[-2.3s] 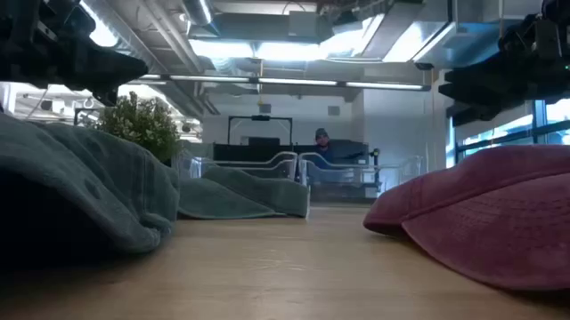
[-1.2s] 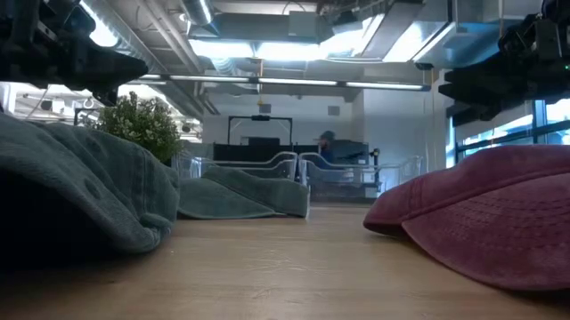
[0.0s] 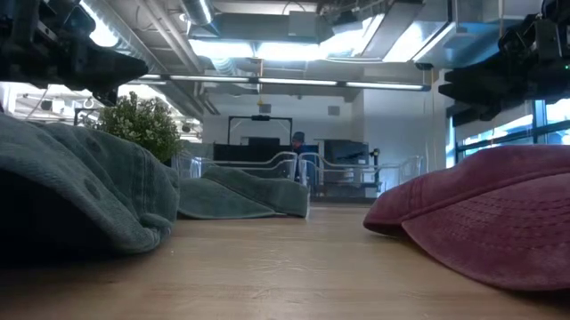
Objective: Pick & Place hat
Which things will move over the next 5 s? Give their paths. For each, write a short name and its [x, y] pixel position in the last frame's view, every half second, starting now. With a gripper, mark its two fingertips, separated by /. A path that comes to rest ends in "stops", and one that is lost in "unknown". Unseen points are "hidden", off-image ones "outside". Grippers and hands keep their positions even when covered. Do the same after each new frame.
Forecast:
robot's left gripper: [148, 70]/[146, 67] [148, 70]/[146, 68] [150, 70]/[148, 68] [152, 53]/[151, 50] [153, 50]/[152, 47] [156, 58]/[153, 47] [153, 26]/[145, 0] outside outside [292, 53]/[286, 39] [296, 141]/[289, 143]
robot's right gripper: [447, 74]/[442, 85] [447, 61]/[442, 80] [455, 26]/[450, 45] [453, 28]/[448, 52] [445, 49]/[448, 77] [446, 53]/[450, 80] [446, 53]/[450, 80] [445, 55]/[450, 82] [445, 55]/[450, 82] [442, 66]/[448, 92] [441, 67]/[448, 92]

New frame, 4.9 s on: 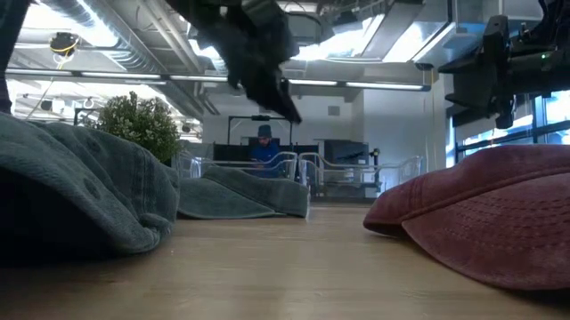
green baseball cap: [238, 195] [236, 195] [234, 195] [232, 196] [248, 180] [268, 126] [284, 92] [297, 86] [284, 119] [282, 128] [279, 136]
robot's left gripper: [300, 126]/[295, 125] [282, 193]/[273, 198] [271, 212]/[263, 215] [266, 214]/[263, 215] [270, 161]/[269, 162] [276, 74]/[276, 75] [269, 40]/[269, 41] [287, 47]/[286, 48] [286, 78]/[284, 79] [290, 109]/[289, 110] [289, 99]/[288, 100]

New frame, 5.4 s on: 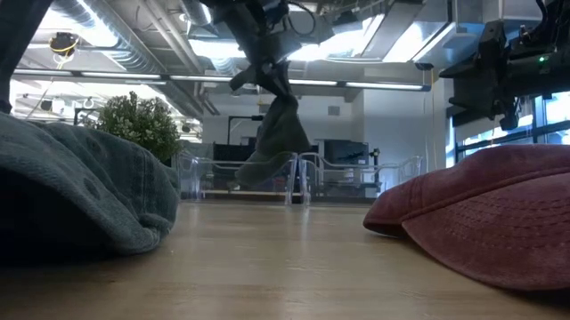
green baseball cap: [277, 143] [276, 143] [277, 143] [275, 148] [276, 149] [276, 149] [275, 150] [271, 155] stops
robot's left gripper: [291, 98]/[290, 99] [290, 99]/[289, 100] [289, 100]/[288, 101] [291, 111]/[289, 113] [291, 110]/[289, 113] [292, 109]/[286, 115] [294, 108]/[286, 115] [283, 107]/[274, 113] [279, 33]/[272, 31] outside outside
robot's right gripper: [443, 72]/[452, 95] [443, 72]/[452, 96] [443, 72]/[452, 96] [442, 76]/[452, 99] [442, 77]/[452, 99] [442, 77]/[452, 99] [441, 79]/[452, 101] [441, 80]/[452, 101] [441, 80]/[452, 101] [441, 79]/[452, 101] [440, 92]/[451, 113]

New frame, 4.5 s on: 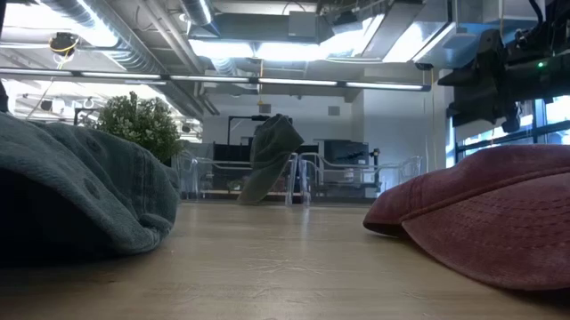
green baseball cap: [76, 189] [76, 189] [76, 189] [74, 190] [72, 191] [70, 192] [103, 163] [159, 115] [215, 67] [239, 69] [241, 104]
robot's left gripper: outside outside [202, 127]/[180, 115] [172, 219]/[151, 225] [169, 254]/[147, 271] [168, 256]/[154, 267] [167, 237]/[163, 239] [247, 38]/[247, 35] outside [248, 15]/[249, 16] [250, 55]/[250, 55]
robot's right gripper: [441, 79]/[452, 101] [440, 92]/[451, 113] [438, 98]/[449, 119] [437, 98]/[448, 118] [437, 98]/[447, 117] [437, 98]/[447, 117] [437, 98]/[447, 117] [437, 98]/[447, 117] [437, 97]/[446, 118] [437, 98]/[448, 118] [439, 100]/[451, 119]

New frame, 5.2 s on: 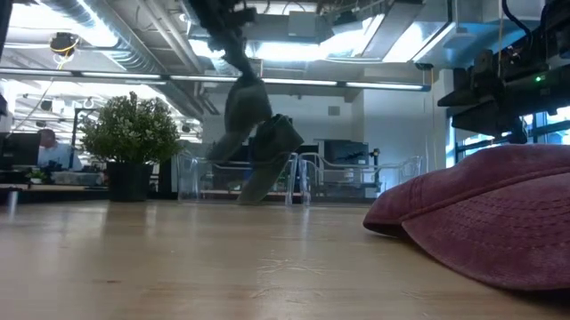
green baseball cap: [241, 118] [250, 150] [253, 158] stops
robot's left gripper: [253, 76]/[252, 77] [265, 112]/[264, 112] [270, 113]/[268, 114] [269, 112]/[267, 115] [270, 108]/[268, 113] [282, 83]/[282, 86] [309, 24]/[305, 6] outside outside outside outside
robot's right gripper: [441, 101]/[455, 120] [441, 101]/[455, 120] [441, 101]/[455, 121] [441, 101]/[455, 121] [441, 102]/[455, 121] [441, 102]/[455, 121] [441, 101]/[454, 120] [439, 51]/[441, 75] outside/[410, 7] [431, 30]/[399, 52] [508, 145]/[436, 139]

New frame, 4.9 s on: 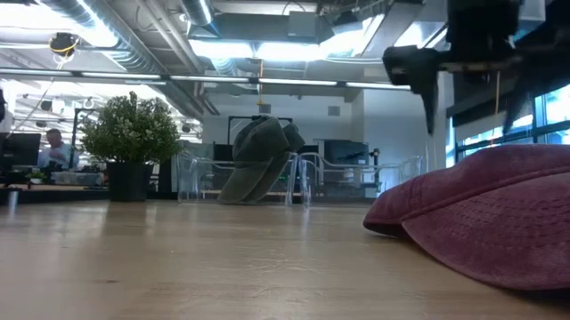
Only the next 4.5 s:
maroon baseball cap: [488, 215] [488, 215] [483, 215] [477, 213] [474, 213] [458, 210] [443, 207] [449, 206] [455, 204] [403, 201]
robot's right gripper: [503, 130]/[434, 127] [541, 185]/[457, 182] [497, 227]/[427, 215] [503, 209]/[433, 196] [521, 234]/[445, 225] [475, 230]/[406, 216] [459, 228]/[394, 210] [493, 234]/[434, 227] [474, 233]/[454, 231] [403, 194]/[402, 194]

